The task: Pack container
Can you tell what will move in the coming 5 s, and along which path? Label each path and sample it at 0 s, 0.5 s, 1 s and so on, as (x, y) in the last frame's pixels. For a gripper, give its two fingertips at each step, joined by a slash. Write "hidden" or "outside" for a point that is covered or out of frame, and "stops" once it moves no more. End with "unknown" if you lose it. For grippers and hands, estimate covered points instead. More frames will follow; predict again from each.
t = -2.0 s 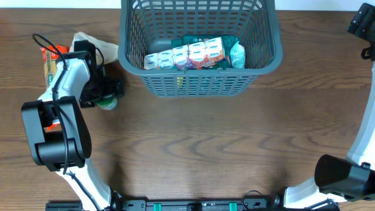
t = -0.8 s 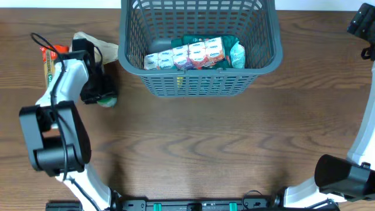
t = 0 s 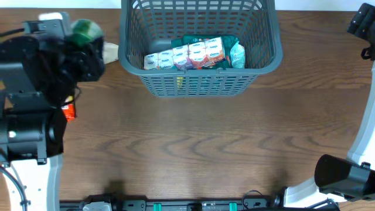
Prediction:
green-lidded jar: (86, 33) hidden hidden hidden hidden hidden (167, 70) stops
left gripper: (94, 46)/(77, 27) (128, 49)/(118, 31) (163, 53)/(158, 35) (169, 66)/(166, 49) (145, 52)/(140, 33) (122, 38)/(114, 17) (98, 25)/(88, 1) (85, 43)/(92, 17) (75, 58)/(97, 32) (83, 62)/(104, 38) (87, 61)/(104, 43)

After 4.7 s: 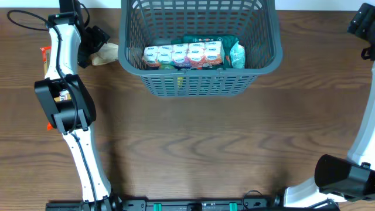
cream and brown pouch: (95, 49) (95, 50) (96, 51) (78, 20) (127, 8) (204, 25) (176, 37) (172, 34) stops
left gripper: (86, 63)/(107, 41) (88, 60)/(103, 44) (91, 56)/(99, 48) (71, 23)/(73, 18) (122, 6)/(120, 0) (204, 19)/(204, 14) (208, 35)/(212, 22) (124, 32)/(121, 8) (36, 55)/(57, 43) (35, 81)/(63, 75) (45, 92)/(74, 87)

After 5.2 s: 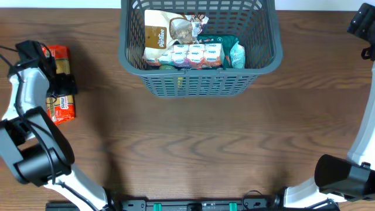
orange spaghetti packet: (58, 86) (58, 86) (58, 86) (57, 83) (56, 81) (46, 65) (21, 25) (122, 13) (212, 25) (211, 29) (208, 66)
left gripper: (47, 92)/(77, 88) (48, 93)/(80, 90) (48, 91)/(76, 87) (52, 89)/(71, 86) (54, 88)/(67, 86) (45, 74)/(57, 70) (21, 36)/(34, 30) (127, 25)/(130, 14) (200, 46)/(205, 40) (193, 54)/(198, 49) (202, 56)/(189, 33)

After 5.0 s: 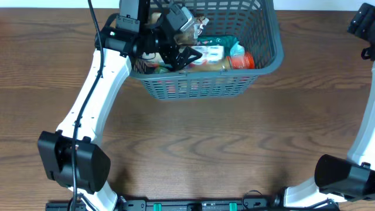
orange spaghetti packet: (208, 66) (200, 82) stops
left gripper: (202, 56)/(189, 33) (165, 39)/(179, 15) (92, 45)/(86, 18) (62, 47)/(49, 18) stops
right gripper: (349, 31)/(363, 5) (349, 31)/(363, 5) (349, 31)/(363, 5) (348, 31)/(363, 5) (348, 31)/(363, 5) (340, 21)/(370, 16) (308, 39)/(355, 44) (268, 91)/(312, 90) (268, 102)/(313, 99) (263, 109)/(306, 105) (263, 110)/(304, 109)

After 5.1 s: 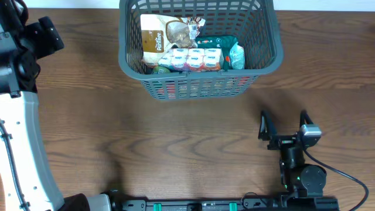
left gripper: (63, 47)/(49, 18) (63, 47)/(49, 18) (63, 47)/(49, 18) (63, 47)/(49, 18) (63, 48)/(49, 19) (50, 64)/(27, 62) (34, 84)/(0, 115) (81, 120)/(46, 142) (93, 125)/(58, 143) (102, 127)/(67, 142) (106, 125)/(70, 137)
right gripper: (262, 111)/(304, 110) (259, 115)/(299, 113) (254, 119)/(294, 115) stops

